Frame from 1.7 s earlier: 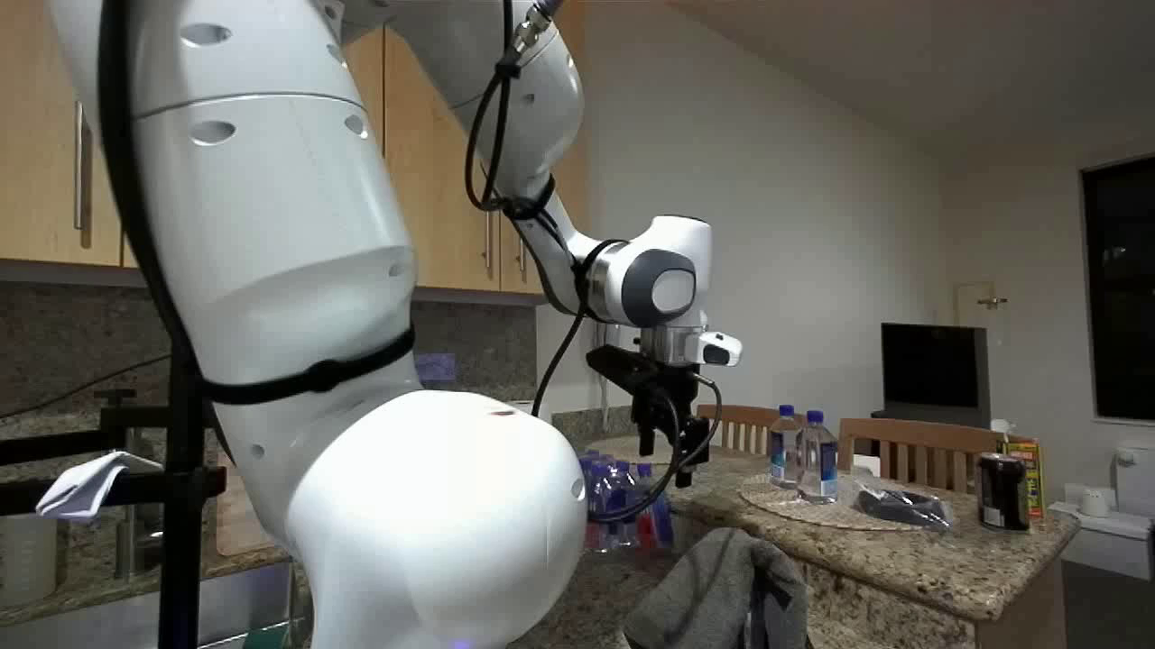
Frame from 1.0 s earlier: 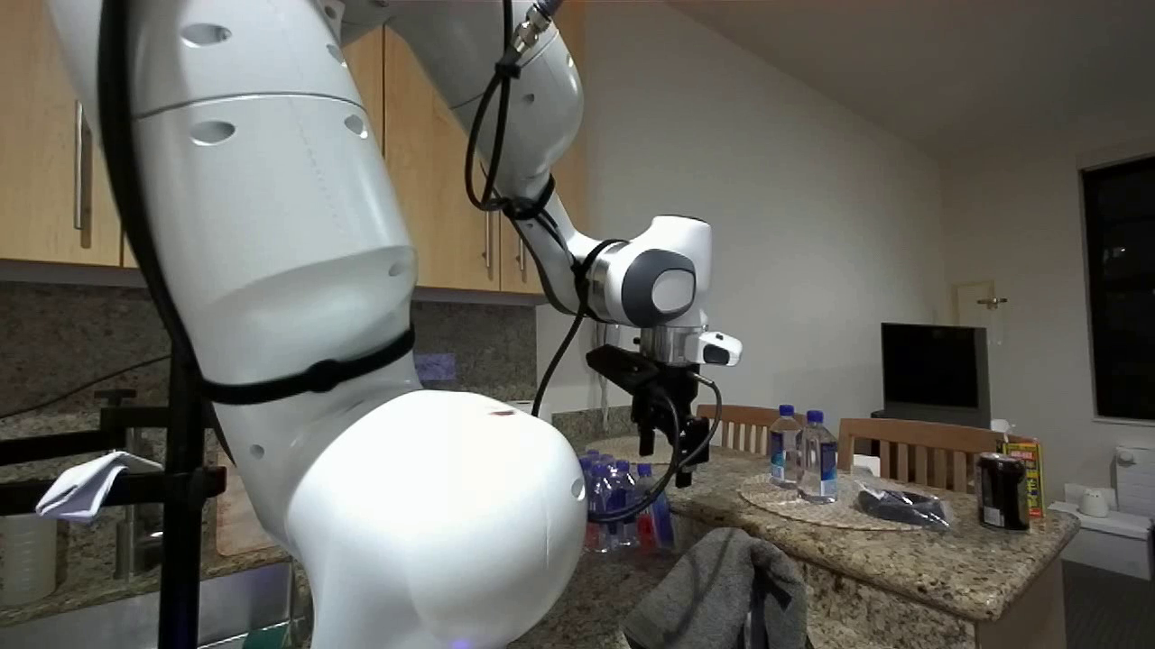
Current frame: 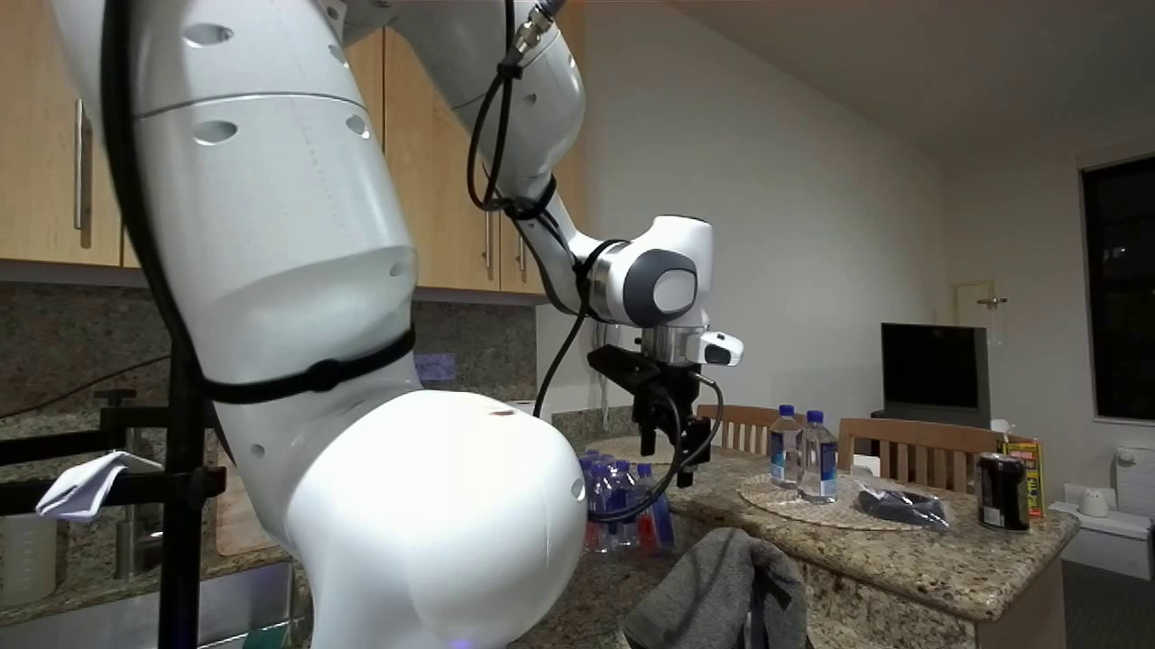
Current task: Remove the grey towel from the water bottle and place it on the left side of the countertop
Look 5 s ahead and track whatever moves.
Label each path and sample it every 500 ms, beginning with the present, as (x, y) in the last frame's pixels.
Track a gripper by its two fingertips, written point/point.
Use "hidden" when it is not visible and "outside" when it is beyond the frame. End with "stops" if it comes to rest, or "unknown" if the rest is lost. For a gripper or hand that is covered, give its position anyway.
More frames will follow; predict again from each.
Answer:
gripper: (682, 486)/(649, 457) (732, 490)/(689, 466) (786, 507)/(737, 482) (796, 534)/(749, 501) (792, 559)/(746, 523) (776, 567)/(750, 540) (771, 556)/(766, 549) (778, 549)/(775, 545) (761, 483)/(758, 480) (793, 462)/(775, 443) (823, 515)/(790, 470)

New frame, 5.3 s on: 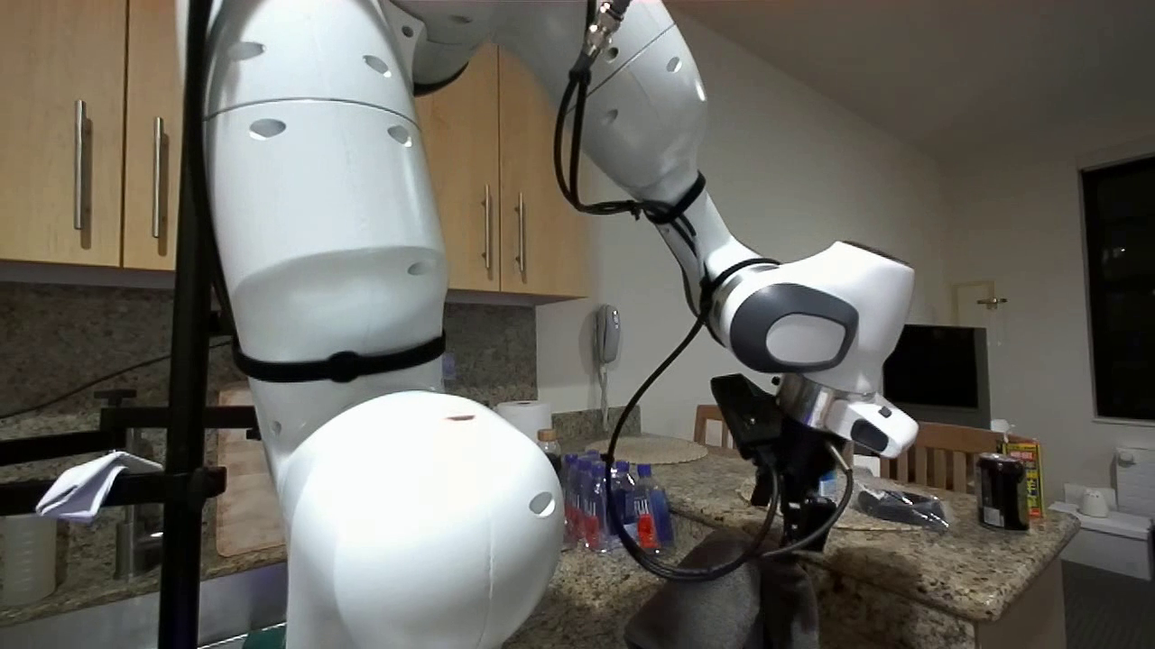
grey towel: (727, 602) (727, 603) (727, 605) (728, 605) (732, 600) (752, 583) (711, 545) (670, 506) (619, 487) (560, 524) (556, 565)
gripper: (783, 561)/(760, 508) (771, 562)/(765, 505) (756, 597)/(754, 539) (759, 591)/(753, 549) (757, 566)/(753, 553) (756, 523)/(752, 517) (725, 448)/(721, 443) (693, 405)/(689, 401) (613, 406)/(610, 403) (551, 439)/(550, 435) (582, 491)/(580, 488)

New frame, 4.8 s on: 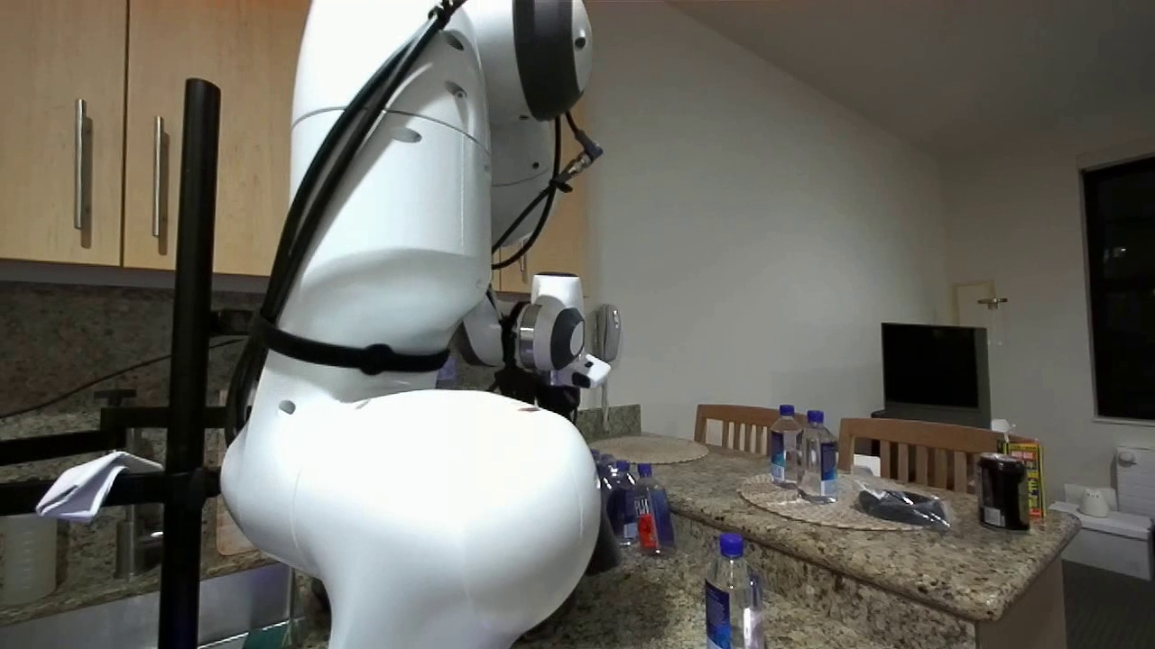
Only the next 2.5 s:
grey towel: (547, 550) (569, 589) (572, 603) stops
gripper: (561, 469)/(559, 466) (617, 524)/(614, 521) (632, 587)/(630, 583) (617, 609)/(611, 594) (608, 569)/(601, 543) (577, 535)/(573, 520)

